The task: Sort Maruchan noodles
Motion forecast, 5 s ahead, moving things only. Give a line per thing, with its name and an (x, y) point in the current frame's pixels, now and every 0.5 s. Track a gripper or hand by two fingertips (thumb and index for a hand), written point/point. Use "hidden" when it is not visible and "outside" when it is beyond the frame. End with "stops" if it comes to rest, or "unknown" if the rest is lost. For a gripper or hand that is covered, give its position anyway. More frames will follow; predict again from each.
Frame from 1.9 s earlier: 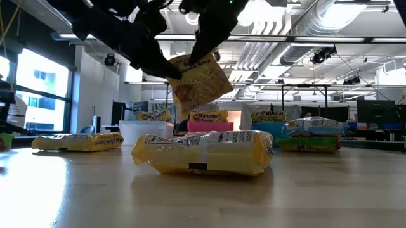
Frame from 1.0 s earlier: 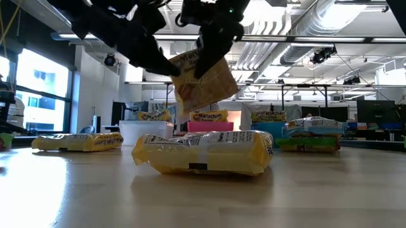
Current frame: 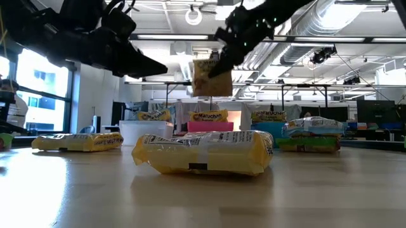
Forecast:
yellow creamy chicken ramen packet: (212, 78) (210, 97) (211, 111) (209, 113) (206, 110) (205, 108) (202, 105) (201, 110) (202, 107) (203, 107) (204, 113)
pink plastic bin: (210, 133) (210, 133) (210, 133) (209, 132) (206, 131) (204, 132) stops
human hand: outside outside outside outside outside outside outside (314, 1)/(336, 0) outside outside (334, 17)/(360, 0)
robot's right gripper: (208, 77)/(208, 77) (204, 98)/(204, 97) (207, 110)/(207, 110) (204, 112)/(204, 111) (201, 108)/(202, 108) (199, 105)/(200, 105) (196, 101)/(197, 101) (196, 108)/(197, 108) (197, 107)/(198, 107) (200, 105)/(200, 104) (200, 113)/(200, 113)

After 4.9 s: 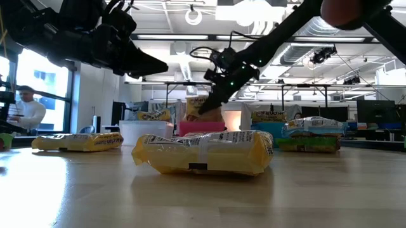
yellow creamy chicken ramen packet: (204, 113) (203, 115) (202, 116) (202, 118) (203, 118) (202, 120) (200, 122) stops
human hand: (336, 18)/(362, 0) (325, 16)/(352, 0) (334, 43)/(363, 16) (316, 34)/(347, 9) outside outside (365, 3)/(384, 0) outside outside outside outside
robot's right gripper: (200, 113)/(200, 113) (199, 113)/(200, 113) (199, 114)/(200, 114) (198, 120)/(200, 119) (202, 100)/(205, 98) (203, 111)/(205, 110) (201, 114)/(201, 114) (199, 112)/(200, 111) (215, 81)/(217, 79) (251, 76)/(251, 76) (279, 77)/(279, 77)

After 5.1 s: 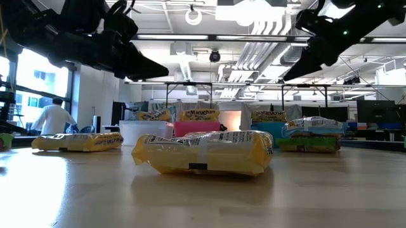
blue-edged beef ramen packet: (314, 127) (314, 127) (310, 123) (304, 116) (298, 110) (296, 108) (319, 147) (319, 147) (311, 144) (303, 142) (296, 136)
robot's left gripper: (169, 73)/(168, 72) (169, 75)/(168, 73) (169, 76)/(168, 74) (168, 76)/(168, 75) (168, 75)/(168, 74) (187, 79)/(185, 79) (249, 99)/(252, 101) (284, 122)/(287, 133) (304, 136)/(307, 143) (285, 140)/(285, 140) (279, 120)/(279, 120)
robot's right gripper: (284, 79)/(284, 79) (308, 107)/(307, 104) (305, 135)/(304, 122) (297, 131)/(297, 125) (288, 99)/(288, 99) (283, 79)/(283, 79) (282, 77)/(282, 77) (284, 81)/(284, 81) (284, 81)/(284, 81) (295, 83)/(291, 84) (331, 107)/(316, 101)

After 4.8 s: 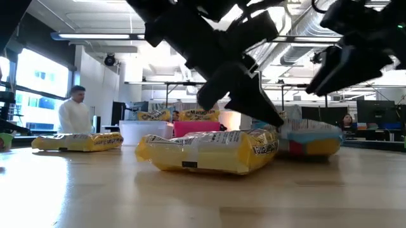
blue-edged beef ramen packet: (298, 139) (293, 131) (289, 123) (278, 113) (262, 101) (246, 89) (235, 83) (222, 78) (201, 50) (193, 21) (192, 10)
robot's left gripper: (280, 124)/(280, 124) (279, 115)/(279, 115) (282, 90)/(282, 90) (275, 65)/(275, 65) (255, 65)/(257, 64) (253, 61)/(259, 60) (249, 68)/(252, 69) (231, 71)/(231, 71) (195, 29)/(195, 29) outside outside
robot's right gripper: (318, 94)/(308, 92) (333, 135)/(316, 119) (304, 123)/(296, 106) (289, 113)/(286, 107) (274, 96)/(273, 95) (257, 82)/(256, 81) (253, 74)/(252, 73) (265, 68)/(263, 64) (266, 49)/(263, 55) (240, 14)/(231, 35) outside/(215, 15)

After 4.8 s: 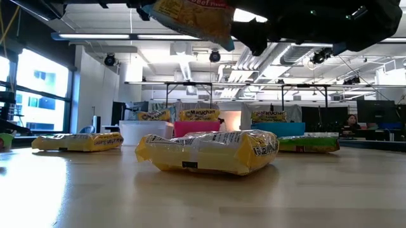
blue-edged beef ramen packet: (192, 11) (192, 9) (192, 6) (192, 29) (181, 56) (180, 52) (181, 51) (179, 49) (179, 47) (175, 56) (155, 81)
robot's left gripper: outside outside outside (160, 22)/(159, 13) (176, 27)/(174, 19) (191, 41)/(192, 38) (181, 31)/(181, 23) (184, 41)/(182, 30) (187, 46)/(185, 38) (180, 54)/(179, 52) (163, 79)/(161, 79)
robot's right gripper: outside/(219, 22) outside/(207, 5) outside (207, 39)/(207, 42) (194, 51)/(194, 53) (192, 47)/(192, 50) (192, 46)/(192, 49) (192, 44)/(191, 47) (191, 42)/(191, 45) (192, 46)/(192, 51) (226, 69)/(224, 67)

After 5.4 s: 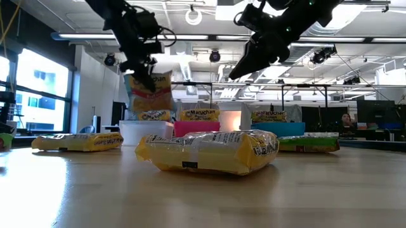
blue-edged beef ramen packet: (150, 93) (151, 108) (155, 110) (160, 101) (159, 102) (156, 106) (154, 108) (153, 109) (151, 110) (150, 111) (143, 108)
robot's left gripper: (154, 90)/(153, 91) (154, 106)/(153, 107) (158, 108)/(157, 108) (165, 93)/(164, 93) (162, 99)/(161, 99) (160, 104)/(159, 104) (156, 106)/(155, 106) (154, 107)/(153, 108) (153, 108)/(152, 109) (150, 111)/(150, 112) (145, 107)/(144, 108)
robot's right gripper: (230, 77)/(230, 77) (245, 77)/(245, 77) (249, 67)/(249, 67) stops

